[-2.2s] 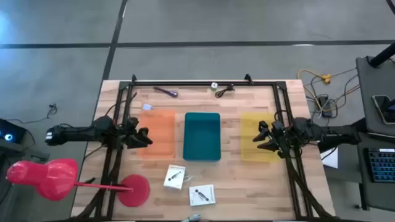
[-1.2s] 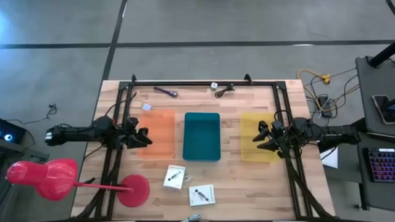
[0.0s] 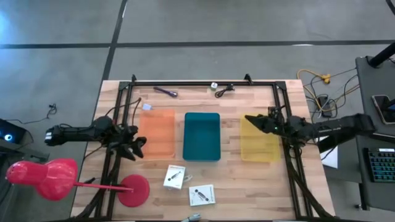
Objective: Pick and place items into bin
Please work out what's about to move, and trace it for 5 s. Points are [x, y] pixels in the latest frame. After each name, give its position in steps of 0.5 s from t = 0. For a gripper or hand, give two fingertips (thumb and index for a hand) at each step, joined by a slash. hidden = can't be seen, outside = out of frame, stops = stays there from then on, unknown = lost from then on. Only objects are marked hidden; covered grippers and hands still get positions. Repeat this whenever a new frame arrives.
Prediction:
black coiled cable: [224, 91] [224, 91] hidden [224, 91] [224, 90] [223, 90] [223, 89] [199, 104] [188, 113] stops
robot's left gripper: [144, 158]/[138, 160] [151, 133]/[146, 137] [146, 128]/[139, 132] [150, 127]/[144, 131] [155, 124]/[150, 128] [156, 124]/[153, 127] [155, 120]/[151, 123] [159, 121]/[160, 125] [173, 122]/[175, 126] [182, 113]/[185, 116] [180, 112]/[183, 114]
robot's right gripper: [244, 117]/[243, 116] [209, 109]/[213, 107] [218, 94]/[227, 95] [225, 91]/[226, 82] [227, 93]/[226, 86] [227, 95]/[226, 89] [227, 92]/[227, 91] [196, 111]/[196, 111] [192, 118]/[193, 116] stops

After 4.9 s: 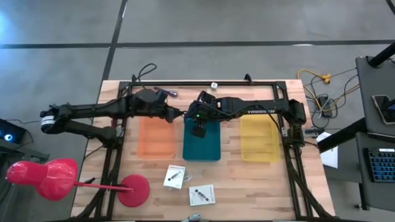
black coiled cable: [187, 114] [187, 114] [184, 114] [160, 126] [156, 140] [158, 146] stops
robot's left gripper: [179, 110]/[183, 112] [186, 113]/[188, 115] [180, 115]/[180, 115] [152, 117]/[152, 117] [152, 141]/[152, 144] [161, 122]/[163, 128] [163, 91]/[164, 97] [164, 90]/[163, 95] [164, 90]/[163, 94] [162, 93]/[162, 93] [165, 83]/[165, 83]
robot's right gripper: [194, 117]/[195, 115] [194, 117]/[194, 115] [193, 119]/[195, 114] [193, 122]/[195, 115] [194, 122]/[196, 115] [194, 116]/[197, 109] [204, 118]/[205, 111] [209, 111]/[209, 104] [209, 105]/[210, 98] [207, 101]/[208, 95] [203, 97]/[205, 91]

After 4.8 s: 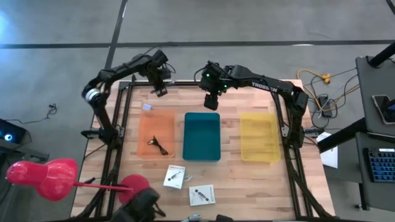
purple bundled cable: [162, 86] [162, 105] [158, 124] [162, 132] stops
hand on the right: outside outside outside outside outside outside [241, 208]/[246, 200] [237, 202]/[241, 193] [237, 202]/[242, 194] [236, 203]/[242, 197] outside
robot's left gripper: [162, 88]/[162, 88] [165, 97]/[165, 97] [159, 130]/[160, 130] [161, 128]/[165, 128] [145, 100]/[148, 105] [154, 97]/[157, 101] [154, 89]/[157, 93] stops
robot's right gripper: [205, 99]/[207, 93] [204, 98]/[208, 94] [206, 101]/[210, 96] [206, 99]/[209, 94] [208, 97]/[211, 91] [215, 92]/[219, 88] [217, 92]/[220, 86] [214, 90]/[216, 81] [213, 92]/[217, 84] [213, 89]/[215, 83] [214, 94]/[216, 90]

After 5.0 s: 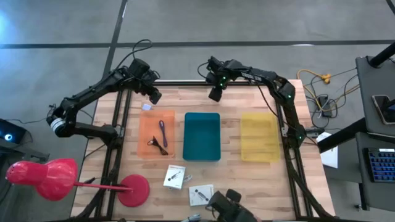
lavender charger block: [147, 107] [147, 107] [147, 107] [147, 107] [147, 107] [154, 102] [156, 98] hidden hidden hidden hidden
hand on the left: outside outside outside outside outside [130, 218]/[124, 211] [133, 214]/[129, 204] [133, 211]/[131, 201] [132, 212]/[129, 203] [132, 211]/[129, 202] [133, 210]/[130, 200]
robot's left gripper: [157, 90]/[160, 94] [157, 90]/[160, 94] [146, 92]/[150, 96] [145, 93]/[145, 98] [145, 104]/[144, 108] [153, 95]/[153, 100] [158, 90]/[158, 95] [158, 91]/[158, 97] [156, 91]/[156, 97] [157, 93]/[156, 99] [156, 90]/[156, 96]
robot's right gripper: [214, 94]/[216, 90] [208, 116]/[209, 112] [207, 126]/[206, 117] [211, 117]/[212, 107] [209, 120]/[210, 111] [209, 119]/[210, 111] [209, 119]/[210, 110] [211, 118]/[212, 107] stops

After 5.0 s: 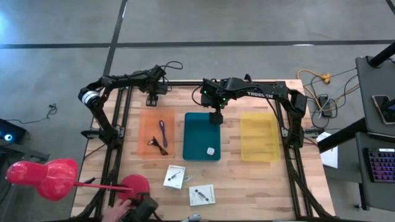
lavender charger block: hidden hidden hidden [161, 95] [162, 94] [164, 92] [165, 91] [173, 94] stops
robot's left gripper: [156, 90]/[156, 96] [158, 88]/[159, 94] [156, 87]/[157, 94] [156, 91]/[157, 96] [161, 85]/[161, 92] [160, 91]/[164, 93] [158, 89]/[158, 89] [174, 89]/[175, 89] [164, 88]/[164, 88] [167, 94]/[168, 94] [165, 93]/[165, 93]
robot's right gripper: [211, 117]/[212, 106] [211, 117]/[211, 106] [211, 117]/[211, 107] [212, 118]/[212, 108] [213, 119]/[213, 109] [196, 101]/[199, 95] [193, 91]/[194, 90] [195, 90]/[196, 89] [194, 94]/[195, 93] [186, 90]/[189, 89] [193, 90]/[195, 89]

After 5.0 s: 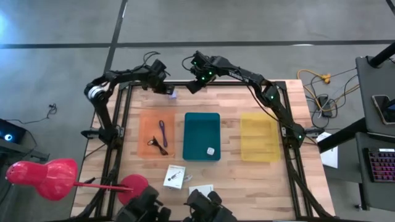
lavender charger block: [173, 94] [183, 101] [186, 102] [186, 102] [186, 102] [186, 102] [186, 102] [188, 102] [194, 100] stops
hand on the right: outside outside [223, 218]/[230, 211] [218, 218]/[223, 212] [212, 219]/[216, 213] outside outside outside outside outside [209, 213]/[212, 205]
robot's left gripper: [165, 93]/[165, 93] [179, 93]/[179, 93] [170, 83]/[170, 83] [158, 77]/[160, 78] [158, 88]/[160, 88] [168, 96]/[168, 96] [173, 101]/[173, 101] [181, 104]/[181, 104] [182, 102]/[182, 102] [171, 92]/[171, 92] [167, 90]/[167, 90]
robot's right gripper: [193, 90]/[195, 89] [194, 90]/[196, 89] [197, 96]/[199, 93] [191, 102]/[193, 95] [190, 101]/[194, 94] [196, 102]/[200, 98] [205, 103]/[206, 103] [206, 102]/[206, 102] [207, 101]/[207, 100] [195, 99]/[195, 93] [196, 103]/[197, 94]

